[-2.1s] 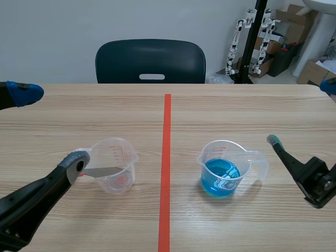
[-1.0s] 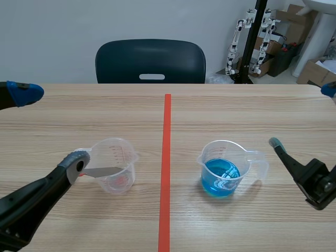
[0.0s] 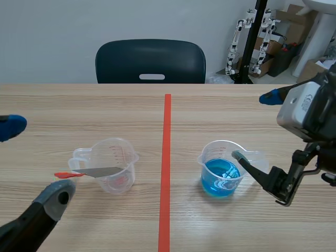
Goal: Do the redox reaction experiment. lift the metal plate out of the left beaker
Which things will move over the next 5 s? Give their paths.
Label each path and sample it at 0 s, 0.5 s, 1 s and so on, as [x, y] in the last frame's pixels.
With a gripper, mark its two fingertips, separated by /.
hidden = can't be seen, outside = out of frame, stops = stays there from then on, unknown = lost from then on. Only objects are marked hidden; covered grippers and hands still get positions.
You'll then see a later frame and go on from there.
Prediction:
metal plate with red ribbon: [98, 172] [98, 172] [98, 172] [98, 172] [98, 172] [98, 172] [98, 172] [98, 172] [97, 169] [112, 149] [107, 142]
robot's left gripper: [20, 124]/[61, 178] outside outside outside outside stops
robot's right gripper: [240, 151]/[267, 101] [196, 156]/[214, 100] [154, 174]/[165, 117] [112, 195]/[121, 138] [85, 187]/[97, 136] [81, 187]/[92, 141] [90, 192]/[99, 153] [84, 186]/[91, 157] [87, 171]/[87, 169] [107, 137]/[107, 135] [103, 122]/[104, 122]

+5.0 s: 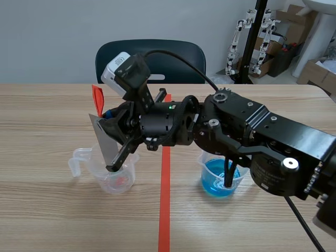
metal plate with red ribbon: [107, 142] [95, 117] [90, 76] [82, 72] [71, 71] [67, 71] [68, 72] [70, 72] stops
robot's right gripper: [103, 122]/[104, 122] [80, 81]/[81, 81] [87, 30]/[88, 30] [69, 26]/[70, 26] [54, 26]/[56, 26] [53, 26]/[54, 26] [51, 28]/[52, 27] [51, 28]/[52, 27] [55, 29]/[56, 29] stops

